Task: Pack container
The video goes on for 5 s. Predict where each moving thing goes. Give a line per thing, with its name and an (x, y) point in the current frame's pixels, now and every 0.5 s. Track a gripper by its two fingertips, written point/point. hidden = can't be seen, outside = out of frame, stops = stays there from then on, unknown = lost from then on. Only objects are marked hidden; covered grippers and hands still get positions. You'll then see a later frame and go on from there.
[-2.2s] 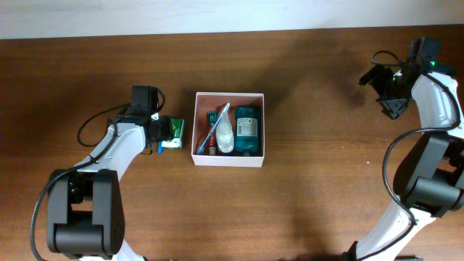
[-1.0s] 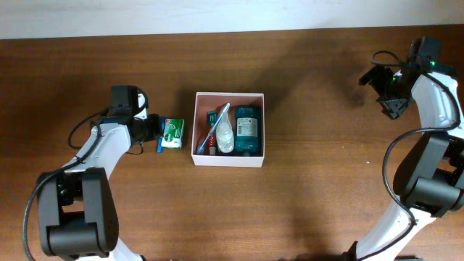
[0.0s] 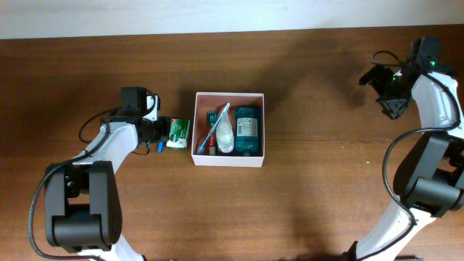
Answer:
blue disposable razor: (162, 134) (162, 134) (162, 134) (162, 134) (159, 134) (159, 131) (177, 100) (201, 117) (203, 125) (202, 135) (202, 135)
robot's left gripper: (154, 128)/(168, 127) (158, 129)/(164, 129) (161, 129)/(162, 129) (156, 130)/(164, 129) (156, 131)/(161, 130) (154, 127)/(157, 127) (185, 103)/(188, 104) (202, 115)/(205, 115) (192, 113)/(218, 116) (159, 113)/(182, 111) (168, 123)/(186, 122)

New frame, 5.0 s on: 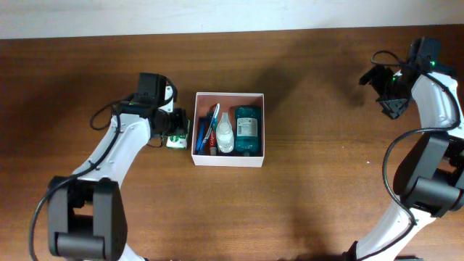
green and white soap packet: (178, 133) (178, 133) (178, 133) (178, 133) (178, 133) (178, 128) (178, 115) (196, 112) (212, 125) (212, 136) (212, 136)
robot's left gripper: (169, 124)/(187, 123) (182, 126)/(196, 125) (171, 126)/(186, 126) (165, 130)/(191, 132) (171, 130)/(185, 131) (174, 131)/(184, 132) (163, 126)/(176, 126) (194, 112)/(208, 112) (205, 116)/(224, 117) (190, 112)/(220, 113) (109, 116)/(144, 101)

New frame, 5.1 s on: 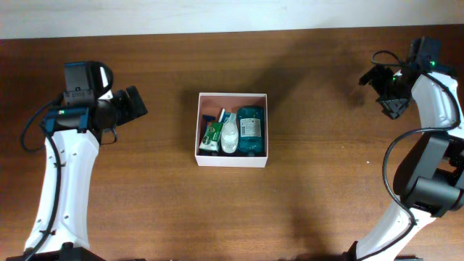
robot's right gripper: (360, 84)/(380, 108) (360, 84)/(380, 108) (358, 83)/(378, 107) (326, 41)/(357, 60) (363, 113)/(402, 113) (325, 137)/(358, 131) (324, 151)/(362, 139) (323, 155)/(361, 145) (312, 162)/(349, 153) stops

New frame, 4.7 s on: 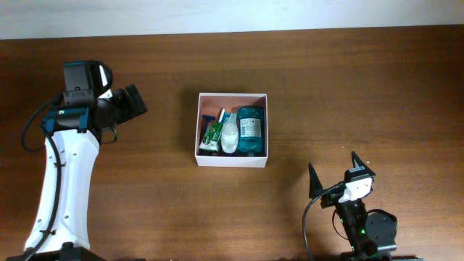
robot's left gripper: (105, 115)/(140, 100) (105, 115)/(140, 100) (103, 127)/(139, 111) (112, 183)/(147, 170) (103, 167)/(140, 157) (107, 168)/(147, 164) stops

